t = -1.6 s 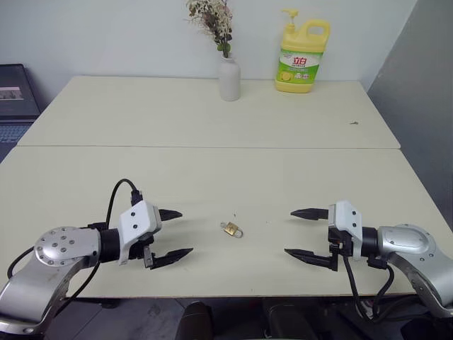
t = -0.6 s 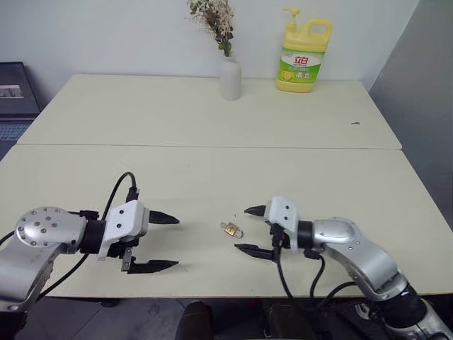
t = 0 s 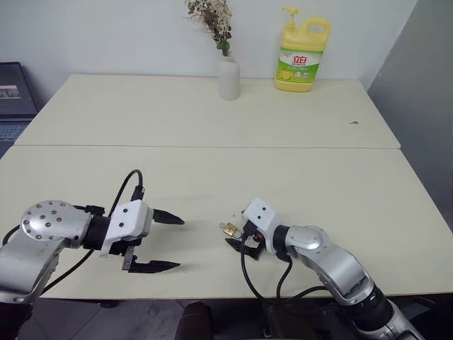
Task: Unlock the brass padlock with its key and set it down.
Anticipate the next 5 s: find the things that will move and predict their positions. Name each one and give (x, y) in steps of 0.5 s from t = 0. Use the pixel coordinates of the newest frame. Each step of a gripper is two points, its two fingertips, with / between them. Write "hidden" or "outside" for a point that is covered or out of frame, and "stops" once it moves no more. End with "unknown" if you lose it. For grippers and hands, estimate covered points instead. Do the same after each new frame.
brass padlock: (233, 231) (242, 224) (250, 216) (264, 205) (272, 179) (273, 166) (267, 166) stops
small padlock key: (222, 226) (231, 220) (240, 213) (251, 204) (259, 180) (260, 166) (253, 166) stops
left gripper: (185, 222)/(180, 264) (188, 217)/(186, 256) (191, 211)/(192, 248) (207, 200)/(213, 234) (218, 180)/(228, 209) (230, 164)/(240, 191) (244, 156)/(252, 181) (251, 162)/(254, 171) (253, 167)/(253, 168) stops
right gripper: (241, 212)/(224, 239) (245, 211)/(234, 229) (249, 209)/(244, 220) (258, 198)/(257, 210) (267, 172)/(267, 185) (269, 159)/(269, 171) (262, 159)/(262, 171) stops

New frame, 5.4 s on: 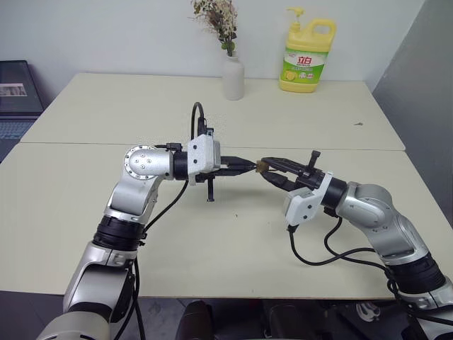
brass padlock: (265, 166) (264, 166) (264, 166) (264, 166) (264, 167) (265, 167) (265, 168) (265, 168) (265, 172) (267, 176) (266, 180)
left gripper: (256, 165)/(256, 167) (247, 160)/(251, 171) (246, 159)/(252, 173) (252, 161)/(259, 175) (256, 161)/(261, 173) (259, 164)/(263, 171) (260, 165)/(264, 172) (260, 166)/(264, 172) (259, 169)/(263, 176) (260, 172)/(264, 180) (259, 176)/(263, 184)
right gripper: (261, 159)/(260, 172) (260, 159)/(259, 172) (260, 159)/(258, 172) (260, 159)/(258, 172) (260, 159)/(259, 173) (260, 159)/(260, 174) (260, 160)/(260, 175) (262, 162)/(260, 177) (267, 171)/(266, 177) (269, 173)/(269, 176) (274, 174)/(274, 177)

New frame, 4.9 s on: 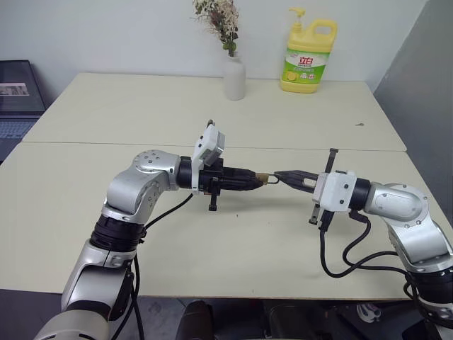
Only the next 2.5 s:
brass padlock: (266, 178) (266, 185) (264, 194) (262, 202) (262, 209) (258, 209)
left gripper: (259, 176)/(263, 183) (259, 178)/(263, 187) (258, 188)/(262, 196) (257, 198)/(261, 204) (258, 205)/(262, 210) (244, 194)/(251, 206)
right gripper: (274, 172)/(274, 175) (272, 182)/(272, 185) (279, 188)/(277, 208) (286, 193)/(282, 231) (289, 199)/(286, 240) (295, 210)/(293, 251)

